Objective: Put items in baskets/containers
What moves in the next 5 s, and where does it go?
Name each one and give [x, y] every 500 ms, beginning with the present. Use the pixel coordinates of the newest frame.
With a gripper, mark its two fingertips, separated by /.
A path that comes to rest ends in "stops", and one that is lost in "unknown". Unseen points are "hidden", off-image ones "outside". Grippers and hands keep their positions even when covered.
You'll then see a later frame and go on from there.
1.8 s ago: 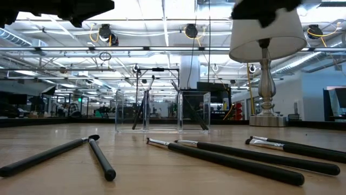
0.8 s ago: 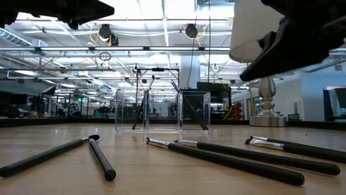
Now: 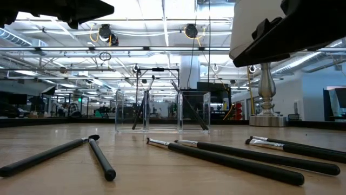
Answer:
thin black makeup brush: [303, 146] [303, 146] [303, 146] [303, 146] [303, 146] [305, 146] [305, 144] [316, 142] [322, 142] hidden hidden
flat black Solve makeup brush: [302, 151] [302, 151] [302, 151] [302, 151] [301, 151] [298, 151] stops
robot's right gripper: [239, 55]/[230, 63] outside/[288, 18] [329, 58]/[318, 70] [276, 105]/[275, 107] [258, 113]/[259, 116] [270, 149]/[270, 144] [294, 154]/[287, 148] [321, 158]/[314, 155] [321, 158]/[314, 154] [324, 144]/[312, 140] [335, 136]/[317, 133]

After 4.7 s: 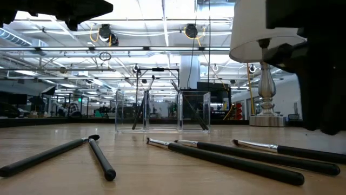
robot's right gripper: [313, 132]/[300, 129] outside outside outside outside outside outside outside outside outside [341, 187]/[328, 183]

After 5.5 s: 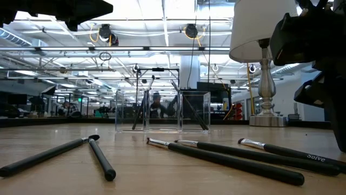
thin black makeup brush: hidden hidden hidden hidden hidden [343, 93] [302, 53] [209, 37] [196, 62] [191, 89] [203, 102]
clear three-compartment organizer: [163, 112] [163, 112] [163, 112] [163, 112] [163, 112] [163, 112] [163, 112] [163, 112] [163, 112] [163, 112] [177, 112]
black makeup brush: [143, 103] [143, 103] [143, 103] [143, 103] [143, 103] [143, 103] [143, 103] [143, 103] [143, 103] [143, 103] [157, 102]
black makeup brush: [189, 106] [189, 106] [189, 106] [189, 106] [189, 106] [189, 106] [189, 106] [189, 106] [189, 106] [189, 106] [205, 106]
robot's right gripper: outside outside outside outside [337, 154]/[337, 154] [312, 103]/[312, 103] [249, 19]/[249, 19] [194, 2]/[194, 2] [171, 38]/[171, 38] [179, 65]/[179, 65] [184, 74]/[186, 75]

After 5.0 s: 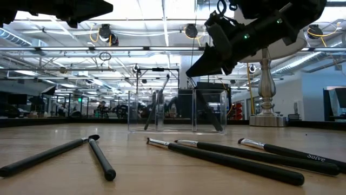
robot's left gripper: [113, 8]/[113, 7] outside outside outside outside outside outside outside [169, 7]/[168, 5] [198, 53]/[198, 52] [142, 69]/[140, 69]
robot's right gripper: [185, 74]/[186, 75] [188, 18]/[191, 27] outside [263, 25]/[263, 25] [246, 25]/[246, 25] [219, 34]/[219, 34] [224, 50]/[224, 50] [235, 62]/[235, 62] [240, 58]/[240, 58] [244, 65]/[244, 65] [285, 77]/[285, 77]

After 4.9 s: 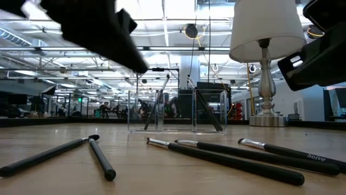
small-tipped black makeup brush: [48, 154] [48, 154] [48, 154] [48, 154] [48, 154] [48, 154] [48, 154] [48, 154] [48, 154] [48, 154] [37, 151]
robot's left gripper: [144, 68]/[142, 68] [147, 71]/[147, 72] [121, 92]/[117, 92] [116, 83]/[105, 83] [130, 87]/[111, 92] [126, 104]/[100, 112] [132, 89]/[109, 94] [109, 95]/[83, 100] [105, 95]/[75, 100] [122, 93]/[94, 97] [117, 119]/[83, 126]
robot's right gripper: [286, 78]/[286, 78] [285, 80]/[285, 80] [343, 104]/[343, 104] outside outside outside outside [331, 39]/[331, 39] [331, 40]/[331, 40] stops

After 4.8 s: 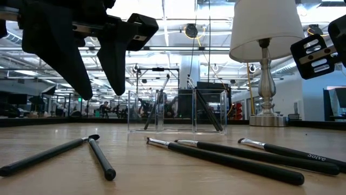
small-tipped black makeup brush: [48, 154] [21, 145] [4, 138] [2, 137] [5, 139] [12, 141] [21, 144] [31, 146] [41, 149] [50, 152] [48, 152]
angled black makeup brush: [101, 157] [101, 157] [101, 157] [102, 157] [102, 157] [116, 154] [133, 131] [169, 56] [163, 44] [158, 46] [159, 59]
robot's left gripper: [125, 91]/[95, 95] [115, 143]/[84, 152] [114, 144]/[87, 151] [103, 147]/[76, 153] [100, 147]/[73, 152] [87, 150]/[76, 152] [86, 142]/[85, 143] [125, 55]/[125, 55] [143, 28]/[143, 28] [140, 30]/[140, 30] [133, 41]/[133, 41]
robot's right gripper: [332, 41]/[332, 41] [325, 51]/[325, 51] [326, 56]/[326, 56] [327, 64]/[327, 64] [328, 70]/[328, 70] [329, 75]/[329, 75] [330, 80]/[330, 80] stops

